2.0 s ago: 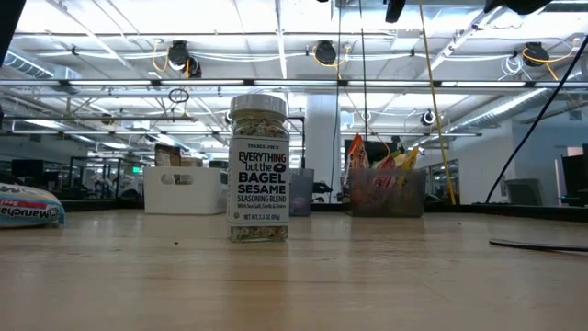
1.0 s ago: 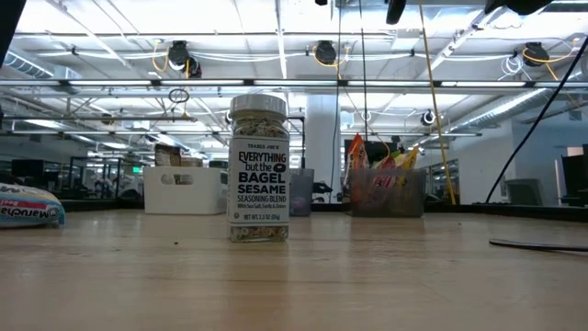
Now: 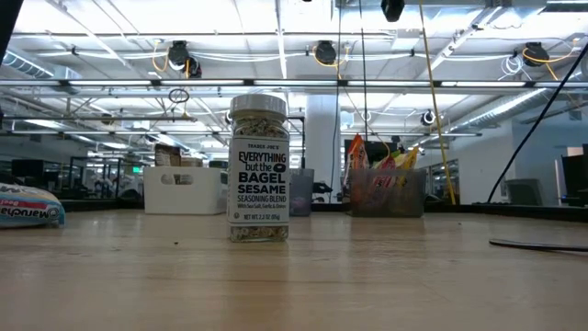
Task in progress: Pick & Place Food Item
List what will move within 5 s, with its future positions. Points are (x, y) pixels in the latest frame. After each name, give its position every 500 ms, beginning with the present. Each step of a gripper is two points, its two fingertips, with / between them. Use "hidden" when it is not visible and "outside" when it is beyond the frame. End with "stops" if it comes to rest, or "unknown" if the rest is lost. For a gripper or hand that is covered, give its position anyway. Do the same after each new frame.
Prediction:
pink salt bottle with purple label: hidden hidden hidden (324, 0) (326, 0) (326, 0) hidden (271, 7) (235, 45) (213, 98) (209, 133)
robot's left gripper: outside outside outside outside outside outside outside outside (234, 45)/(239, 30) (213, 101)/(223, 91) (209, 133)/(222, 127)
robot's right gripper: outside outside outside outside outside outside outside outside/(324, 4) outside/(338, 39) (348, 18)/(345, 54) (350, 28)/(347, 65)

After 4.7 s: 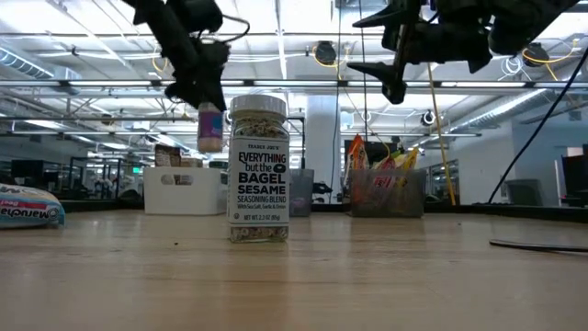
pink salt bottle with purple label: (210, 121) (208, 141) (207, 152) (209, 153) (209, 162) (210, 177) (210, 181) stops
robot's left gripper: (215, 117)/(226, 109) (210, 136)/(223, 130) (209, 146)/(224, 140) (210, 145)/(224, 139) (210, 155)/(225, 151) (213, 167)/(229, 164) (209, 170)/(227, 169) (208, 170)/(226, 168) (204, 170)/(230, 167) (209, 152)/(234, 146) (227, 75)/(240, 54)
robot's right gripper: (351, 25)/(347, 62) (348, 29)/(346, 65) (347, 31)/(346, 67) (346, 31)/(346, 67) (343, 41)/(345, 75) (342, 46)/(346, 79) stops

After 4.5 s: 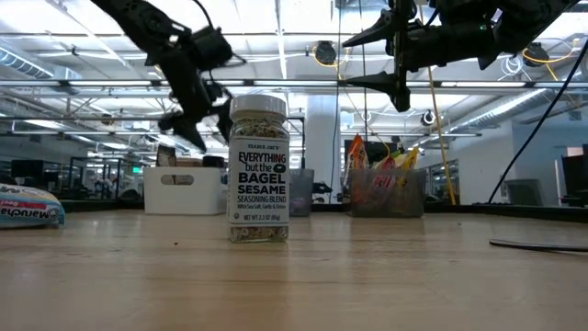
Maruchan ramen packet: (22, 206) (22, 206) (22, 206) (22, 206) (22, 206) (22, 206) (22, 206) (20, 206) (17, 206) (20, 205) (80, 170)
robot's left gripper: (209, 152)/(234, 146) (227, 75)/(240, 54) (182, 19)/outside (122, 56)/(121, 13) (84, 123)/(89, 95) (60, 174)/(66, 159) (54, 192)/(62, 178) (13, 209)/(26, 193) (23, 205)/(40, 186) (33, 203)/(38, 197) (72, 183)/(72, 182)
robot's right gripper: (343, 47)/(346, 80) (343, 47)/(346, 80) (342, 46)/(346, 79) (335, 39)/(342, 76) (321, 35)/(326, 78) (319, 42)/(324, 83) (321, 36)/(325, 80) (323, 29)/(326, 76) stops

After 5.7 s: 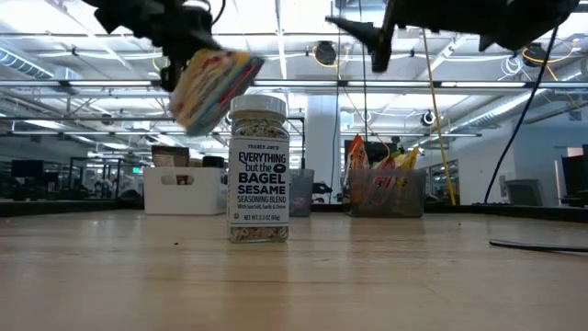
Maruchan ramen packet: (214, 89) (257, 71) (282, 58) (282, 53) (284, 50) (283, 51) (281, 44) (295, 40) (337, 59) (373, 98) (385, 126)
robot's left gripper: (218, 52)/(218, 51) (258, 34)/(258, 34) (277, 23)/(277, 23) (280, 7)/(280, 7) (279, 11)/(279, 10) (279, 15)/(279, 11) (280, 3)/outside (277, 11)/outside (266, 22)/outside (262, 8)/outside (264, 13)/outside
robot's right gripper: outside/(325, 18) outside/(328, 1) (296, 0)/(304, 31) (291, 10)/(299, 37) (294, 19)/(297, 29) (295, 24)/(295, 24) (291, 13)/(291, 13) (298, 2)/(298, 2) (346, 23)/(346, 23) (377, 75)/(377, 75) (381, 106)/(381, 106)

